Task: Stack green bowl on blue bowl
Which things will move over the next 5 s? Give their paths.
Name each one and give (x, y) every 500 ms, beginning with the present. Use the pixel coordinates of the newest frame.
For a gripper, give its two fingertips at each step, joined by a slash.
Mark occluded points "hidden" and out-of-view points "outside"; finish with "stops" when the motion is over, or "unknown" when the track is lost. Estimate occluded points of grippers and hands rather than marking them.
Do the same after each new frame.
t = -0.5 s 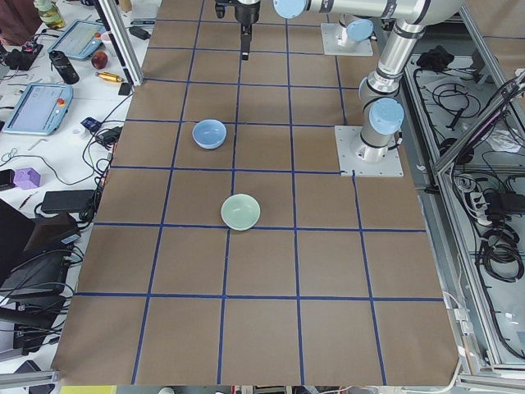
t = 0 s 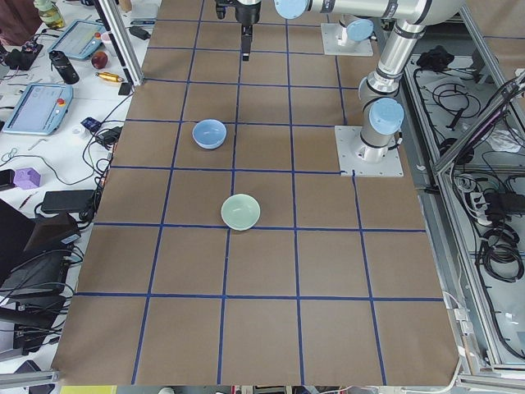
green bowl: (240, 212) (240, 212) (240, 212) (240, 212) (240, 212) (240, 212) (240, 212) (239, 208) (231, 188) (224, 169) (214, 147)
black robot gripper: (246, 61)/(246, 56) (243, 85)/(243, 79) (239, 109)/(239, 103) (237, 141)/(237, 134) (238, 188)/(239, 180) (238, 206)/(239, 197) (237, 225)/(239, 215) (235, 236)/(237, 226) (226, 212)/(227, 205) (216, 189)/(218, 184) (208, 165)/(210, 160)

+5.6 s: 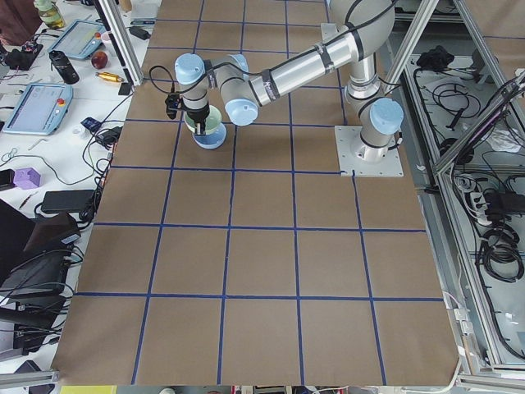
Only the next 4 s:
green bowl: (203, 120) (206, 122) (207, 126) (208, 130) stops
black robot gripper: (200, 135)/(201, 131) (202, 138)/(203, 134) (202, 135)/(203, 131) (200, 133)/(202, 127) (203, 124)/(205, 118) (223, 91)/(223, 85) (231, 80)/(231, 75) (239, 69)/(239, 64) (244, 62)/(244, 57)

